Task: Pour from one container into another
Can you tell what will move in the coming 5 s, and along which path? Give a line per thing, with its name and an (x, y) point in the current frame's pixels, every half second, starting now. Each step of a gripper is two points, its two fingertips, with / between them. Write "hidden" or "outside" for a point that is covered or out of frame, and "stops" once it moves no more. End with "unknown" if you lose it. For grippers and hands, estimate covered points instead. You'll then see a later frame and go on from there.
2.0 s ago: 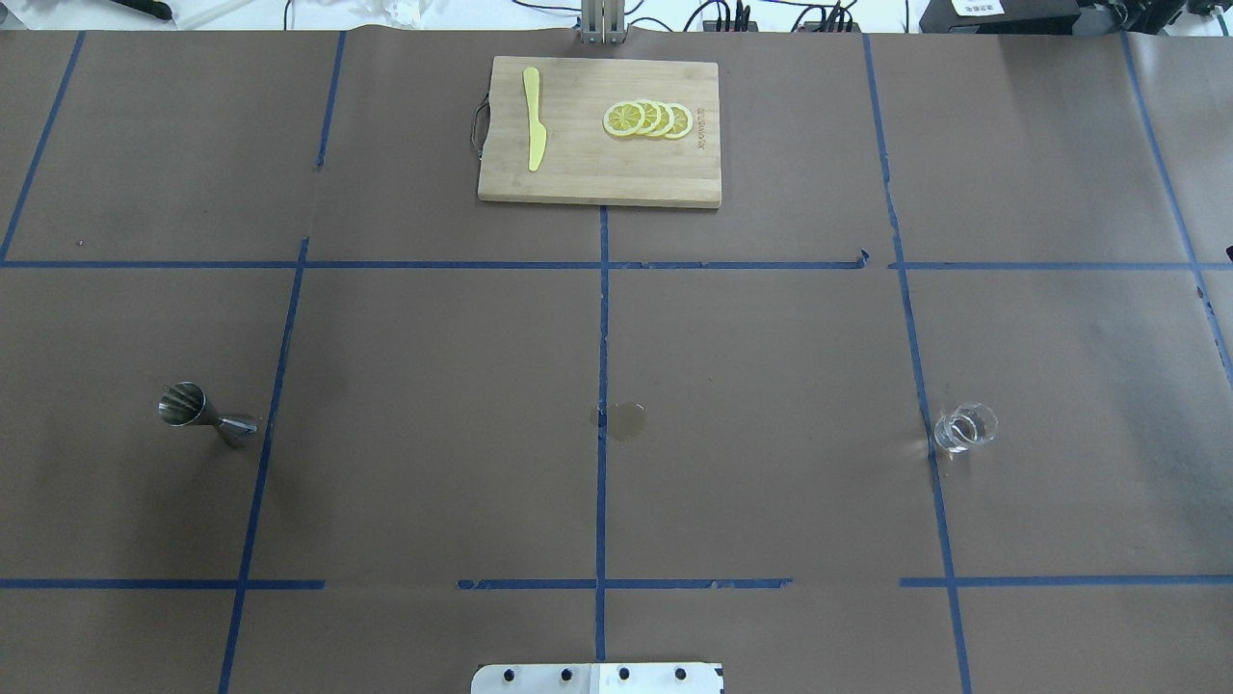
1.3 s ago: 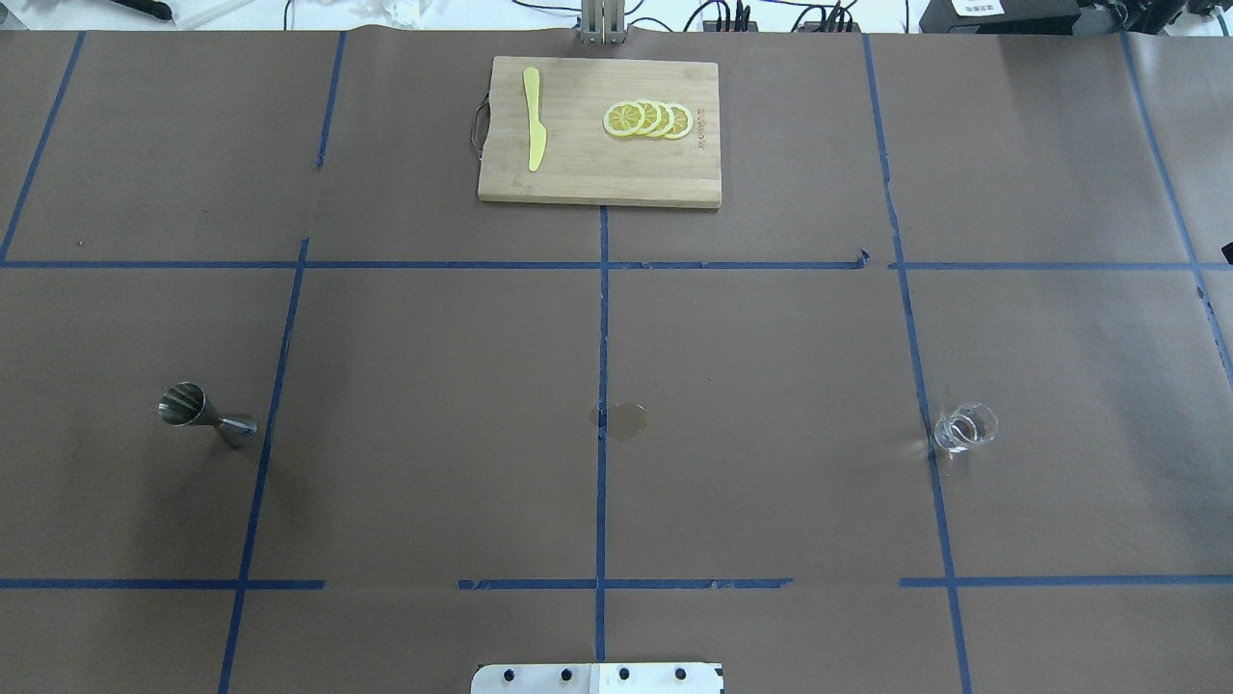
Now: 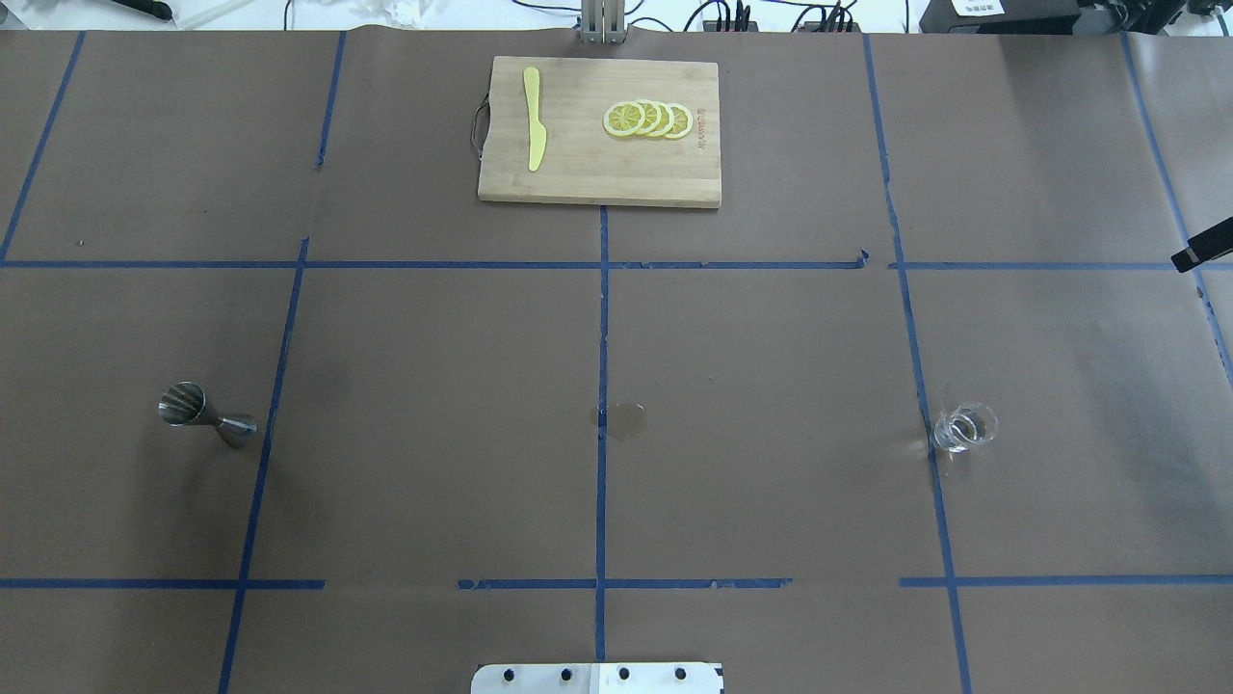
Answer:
robot's left gripper: outside outside/(30, 337) (44, 341)/(97, 380) (54, 367)/(105, 413) (100, 413)/(156, 446) (105, 432)/(168, 462) (151, 447)/(220, 475) (182, 446)/(249, 471) (154, 422)/(223, 440) (151, 411)/(221, 427) (162, 412)/(231, 428)
robot's right gripper: (1179, 265)/outside (1154, 269)/(1212, 249) stops

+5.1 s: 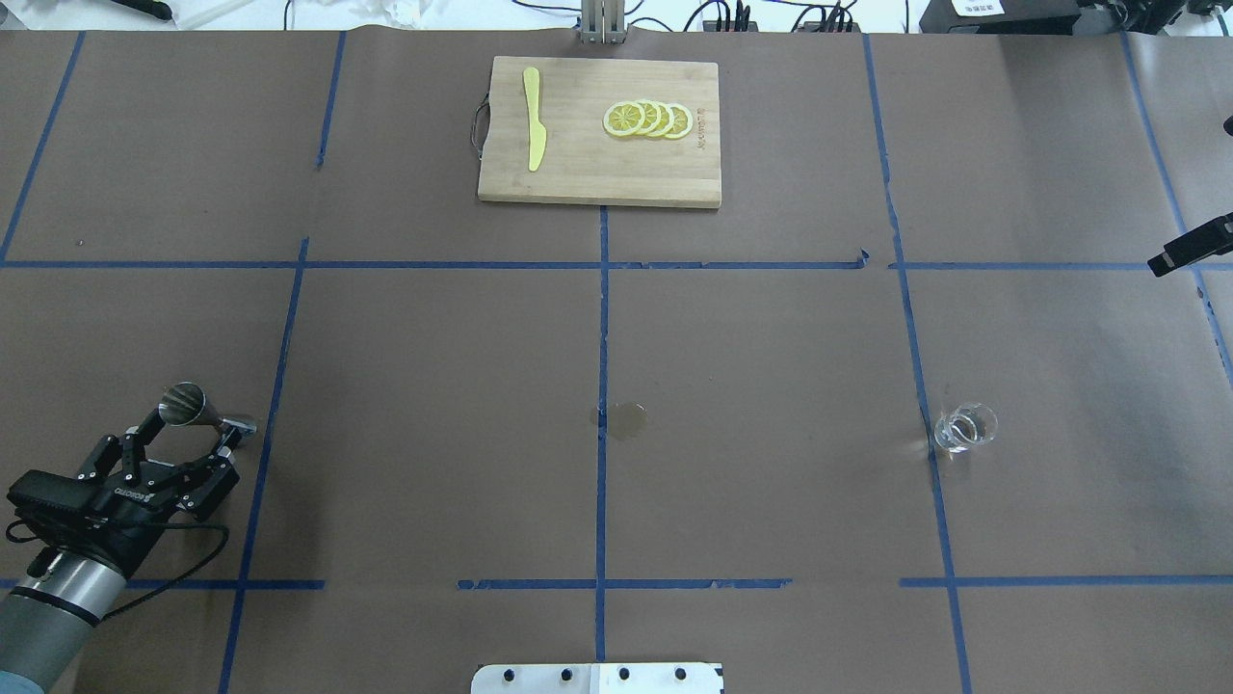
steel jigger: (206, 414) (206, 414) (206, 414) (206, 414) (205, 414) (203, 403) (209, 385) (225, 374) (236, 368) (238, 362) (237, 356)
robot's left gripper: (166, 412)/(235, 428) (177, 410)/(241, 425) (179, 406)/(237, 420) (183, 405)/(242, 418) (190, 403)/(243, 415) (209, 394)/(225, 397) (216, 374)/(232, 378) (244, 365)/(259, 369) (256, 360)/(271, 365) (253, 353)/(268, 358) (254, 348)/(269, 353)
robot's right gripper: (1154, 270)/(1211, 250) (1154, 270)/(1211, 250) (1154, 270)/(1212, 251) (1155, 271)/(1212, 251) (1155, 270)/(1212, 250) (1154, 269)/(1211, 249) (1146, 265)/(1203, 244) (1051, 272)/(1110, 251) (987, 330)/(1047, 313) (939, 400)/(1011, 384) (930, 446)/(1008, 434)

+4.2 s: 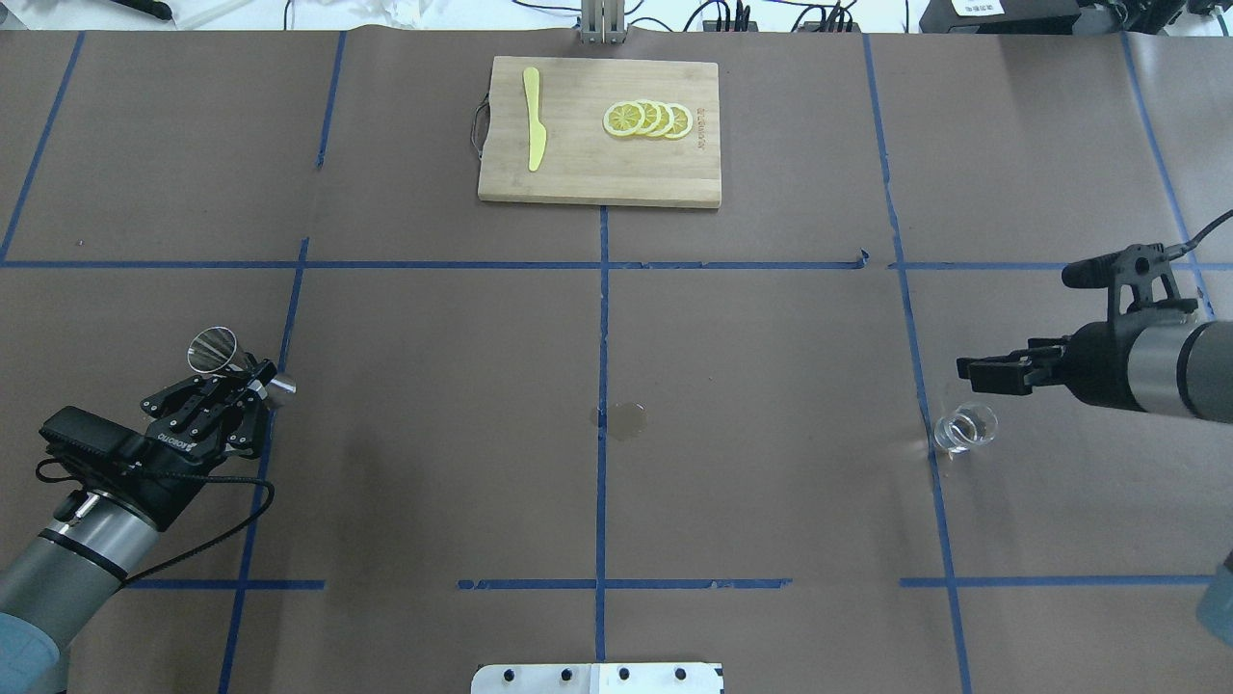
clear glass measuring cup: (965, 428) (965, 428) (965, 428) (965, 428) (965, 428) (965, 428) (965, 428) (965, 428) (965, 428) (962, 425) (929, 408)
robot's right gripper: (959, 366)/(1025, 348) (927, 430)/(1004, 414) (932, 451)/(1007, 444) (930, 450)/(1003, 443) (929, 451)/(1001, 444) (926, 444)/(997, 439) (928, 430)/(998, 427) (932, 423)/(1002, 421) (913, 422)/(981, 420) (926, 413)/(968, 412) (913, 389)/(953, 387)

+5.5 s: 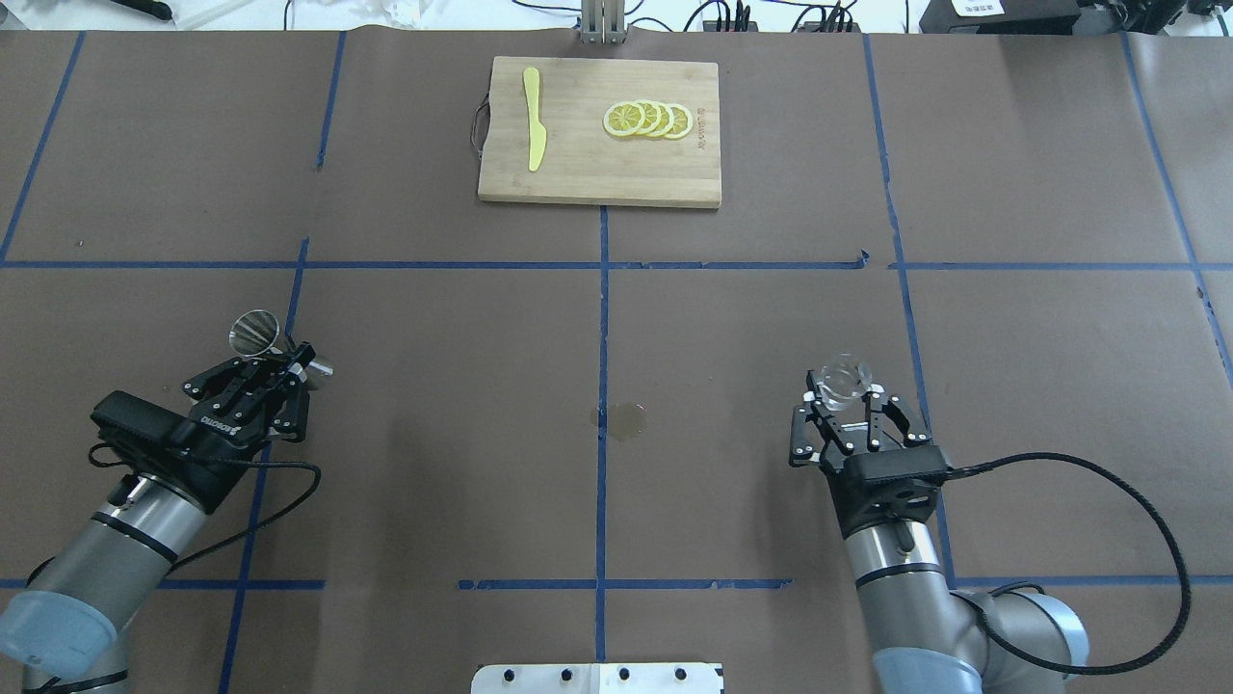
steel jigger: (279, 349) (381, 342) (493, 310) hidden hidden hidden hidden hidden hidden hidden hidden
clear glass measuring cup: (842, 382) (730, 345) (664, 305) (631, 255) (603, 218) (612, 215) (620, 213) (626, 213) stops
robot's left gripper: (297, 339)/(312, 344) (394, 334)/(410, 342) (498, 303)/(514, 313) (548, 300)/(563, 310) (574, 297)/(589, 307) (590, 293)/(605, 303) (597, 291)/(612, 301) (603, 290)/(618, 300) (603, 288)/(618, 298) stops
robot's right gripper: (809, 369)/(851, 365) (701, 337)/(746, 327) (641, 298)/(687, 282) (619, 242)/(665, 219) (591, 233)/(637, 208) (603, 228)/(647, 201) (615, 226)/(657, 197) (624, 221)/(663, 190) (628, 227)/(665, 194) stops

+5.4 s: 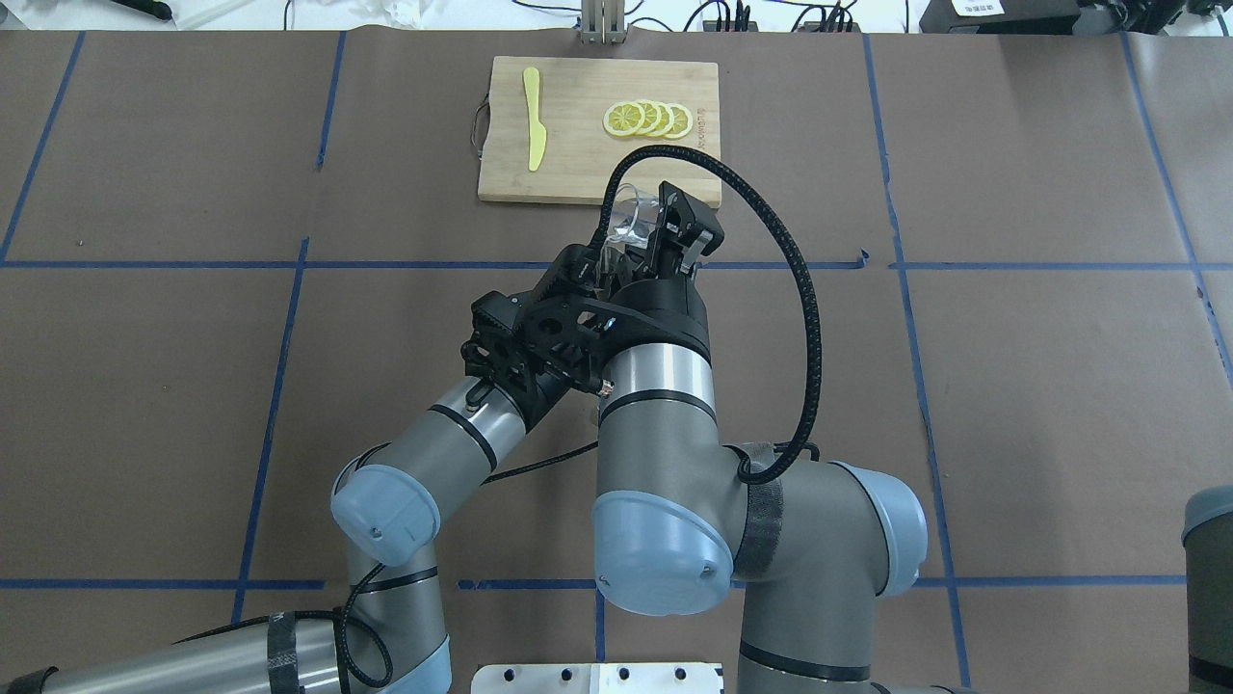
steel jigger: (601, 281) (601, 281) (601, 281) (600, 277) (559, 269) (492, 262) (371, 275) (215, 306) (143, 329) (133, 342) (137, 352)
clear glass measuring cup: (632, 222) (633, 221) (638, 220) (668, 221) (737, 243) (829, 274) (876, 282) stops
robot's left gripper: (607, 281)/(622, 291) (608, 281)/(623, 291) (608, 281)/(623, 291) (607, 278)/(623, 288) (567, 269)/(583, 279) (498, 258)/(514, 267) (381, 270)/(397, 276) (214, 303)/(230, 307) (142, 329)/(158, 332) (143, 337)/(159, 339) (149, 342)/(173, 347)
robot's right gripper: (638, 224)/(667, 187) (642, 222)/(670, 185) (640, 221)/(672, 185) (638, 222)/(683, 196) (711, 239)/(762, 229) (801, 273)/(848, 269) (848, 280)/(894, 279) stops

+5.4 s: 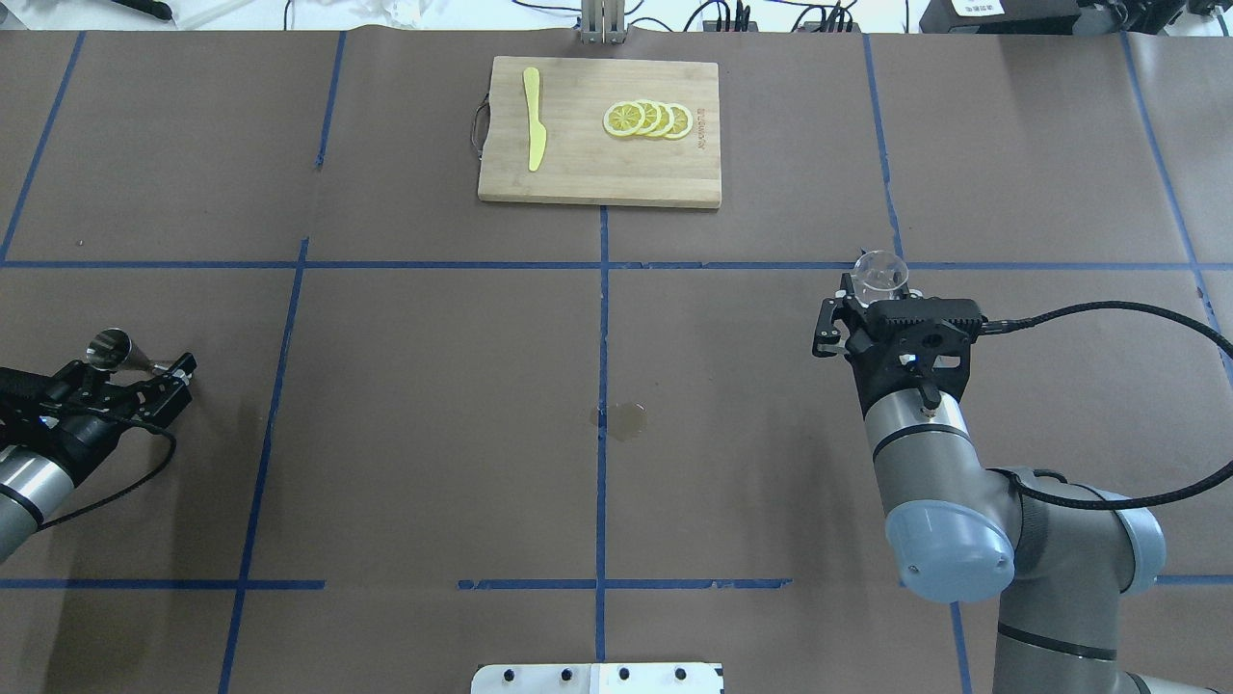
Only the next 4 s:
clear glass measuring cup: (879, 281) (876, 283) (873, 283) (869, 281) (868, 285) (867, 297) (867, 319) (872, 338) (894, 347)
robot's left gripper: (135, 345)/(189, 356) (123, 347)/(189, 361) (94, 355)/(161, 370) (108, 384)/(169, 403) (46, 412)/(107, 437) outside/(38, 463) outside outside outside
robot's right gripper: (847, 278)/(892, 277) (846, 277)/(891, 277) (840, 279)/(885, 278) (836, 277)/(881, 277) (835, 278)/(881, 277) (824, 296)/(867, 298) (823, 311)/(863, 314) (848, 326)/(886, 330) (864, 332)/(902, 333)

